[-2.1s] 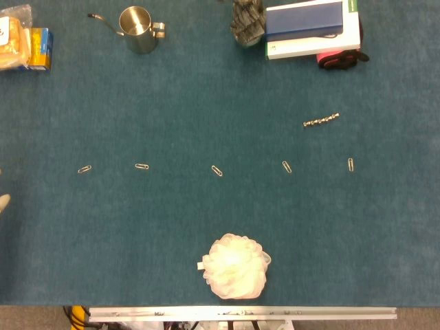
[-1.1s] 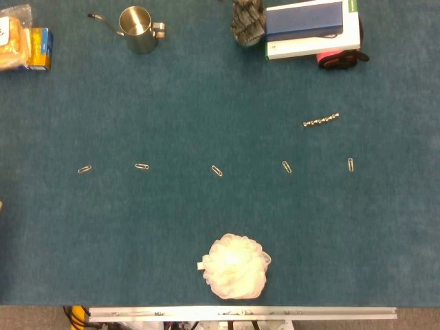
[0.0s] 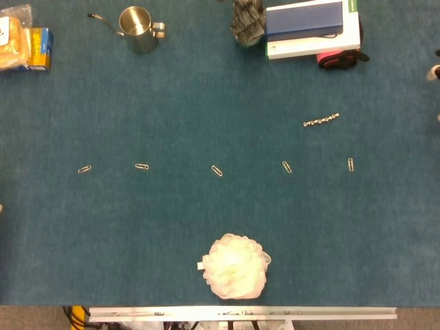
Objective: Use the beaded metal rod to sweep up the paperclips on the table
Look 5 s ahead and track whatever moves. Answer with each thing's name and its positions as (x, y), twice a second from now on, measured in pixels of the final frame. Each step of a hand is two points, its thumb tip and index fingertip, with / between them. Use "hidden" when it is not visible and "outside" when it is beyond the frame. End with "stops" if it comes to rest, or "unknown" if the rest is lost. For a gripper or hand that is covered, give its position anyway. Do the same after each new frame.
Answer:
right robot hand: (439, 117)/(429, 78) (404, 115)/(390, 86) (379, 116)/(365, 92) (362, 118)/(347, 93) (353, 122)/(343, 103) (348, 122)/(342, 109) (343, 123)/(337, 110) (339, 123)/(334, 111) (337, 122)/(331, 111) (335, 121)/(330, 111) (333, 121)/(329, 112)

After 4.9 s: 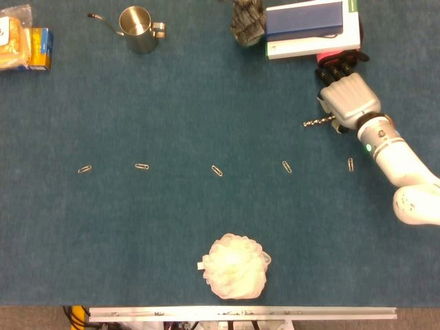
beaded metal rod: (321, 120) (321, 120) (322, 120) (321, 120) (322, 121) (341, 133) (375, 155) (382, 164) (373, 161) (357, 155) (320, 149)
silver paperclip: (351, 164) (351, 164) (351, 164) (351, 164) (351, 164) (351, 164) (351, 164) (351, 164) (347, 162) (337, 158) (302, 154)
right robot hand: (333, 121)/(329, 112) (332, 120)/(329, 113) (333, 120)/(329, 114) (332, 120)/(329, 114) (334, 121)/(331, 116) (355, 133)/(353, 127) (390, 155)/(388, 149) (396, 163)/(394, 158) (387, 160)/(384, 154) (370, 154)/(368, 148) (334, 148)/(330, 142)

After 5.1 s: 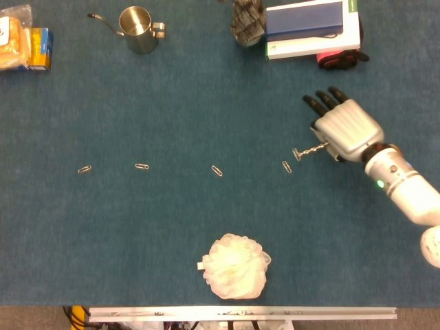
beaded metal rod: (315, 148) (303, 155) (297, 151) (273, 125) (244, 106) (209, 98) (174, 102) (165, 108) (179, 123) (182, 126) (182, 126)
silver paperclip: (296, 154) (285, 162) (279, 158) (256, 132) (227, 114) (192, 107) (157, 111) (150, 118) (173, 139) (179, 144) (179, 144)
silver paperclip: (287, 167) (287, 167) (283, 161) (260, 136) (231, 118) (197, 110) (162, 115) (154, 121) (177, 140) (183, 144) (183, 144)
right robot hand: (328, 147)/(324, 142) (315, 152)/(311, 147) (309, 149)/(305, 143) (286, 123)/(281, 118) (256, 104)/(252, 98) (220, 94)/(216, 89) (186, 98)/(181, 93) (179, 102)/(169, 93) (203, 112)/(160, 70) (260, 109)/(213, 52) (340, 108)/(305, 40)

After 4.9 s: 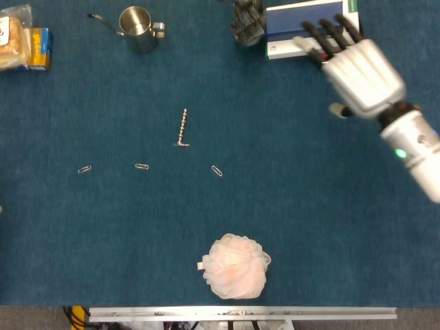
left robot hand: (1, 208)/(0, 177) (37, 190)/(31, 154) (73, 169)/(64, 123) (107, 159)/(102, 115) (132, 160)/(136, 128) (139, 150)/(157, 131) (148, 149)/(172, 133) (157, 153)/(182, 133) (160, 157)/(186, 135) (166, 162)/(192, 142) (167, 163)/(192, 144)
right robot hand: (331, 107)/(294, 40) (397, 115)/(377, 39) outside outside outside outside outside outside outside outside outside

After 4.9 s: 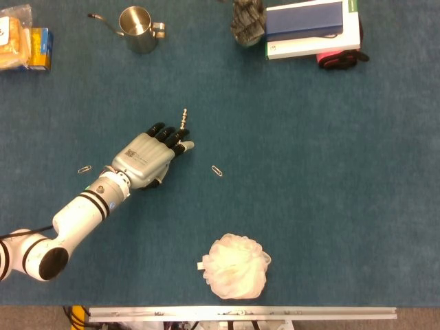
beaded metal rod: (182, 126) (182, 126) (181, 126) (175, 122) (175, 122) (168, 118) stops
silver paperclip: (179, 144) hidden (174, 142) (156, 127) (156, 127) (150, 113) (151, 109) stops
silver paperclip: (183, 144) (183, 144) (177, 144) (157, 131) (157, 131) (149, 116) (150, 111) stops
left robot hand: (168, 164)/(192, 144) (164, 161)/(188, 141) (155, 162)/(180, 140) (139, 151)/(164, 126) (141, 154)/(164, 130) (134, 143)/(155, 118) (133, 135)/(153, 108) (132, 133)/(151, 109) (144, 127)/(157, 114) (155, 121)/(165, 116) (161, 119)/(170, 114)

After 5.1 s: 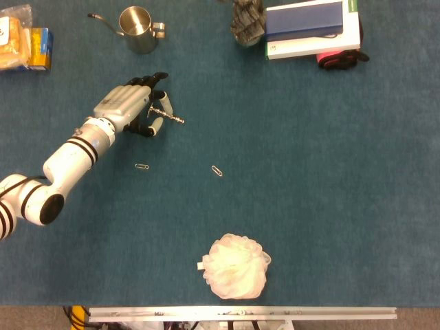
left robot hand: (162, 118)/(170, 113) (168, 129)/(175, 114) (169, 126)/(175, 112) (170, 125)/(175, 113) (170, 125)/(175, 114) (171, 123)/(176, 115) (171, 120)/(176, 116) (171, 119)/(174, 117) (169, 120)/(174, 119) (167, 124)/(172, 120) (165, 127)/(171, 118)

